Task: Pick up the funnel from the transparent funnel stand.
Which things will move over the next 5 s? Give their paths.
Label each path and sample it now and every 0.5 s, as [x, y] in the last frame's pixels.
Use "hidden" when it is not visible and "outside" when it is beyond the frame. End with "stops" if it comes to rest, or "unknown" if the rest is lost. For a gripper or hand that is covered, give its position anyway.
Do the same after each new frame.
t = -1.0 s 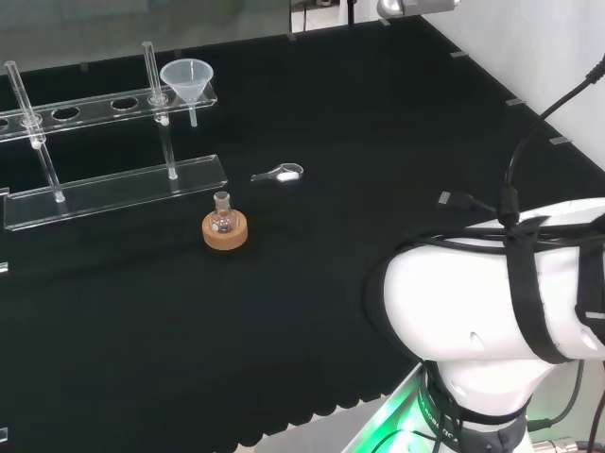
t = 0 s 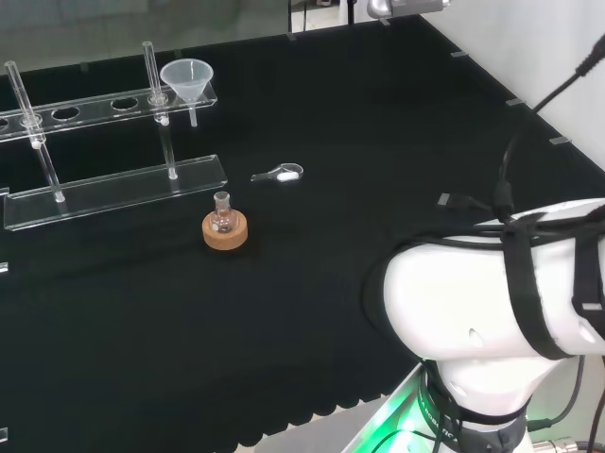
robot's hand: outside outside outside outside [218, 1] [191, 26] [181, 41] [173, 54] [167, 66] [168, 72] [172, 75]

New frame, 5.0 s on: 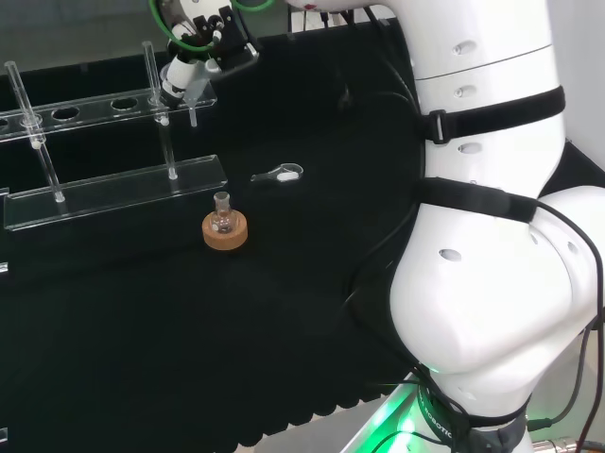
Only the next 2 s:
translucent plastic funnel: [188, 82] [188, 82] [187, 84] [188, 78] [182, 43]
robot's hand: [172, 75] [174, 74] [188, 84] [195, 80] [192, 47]

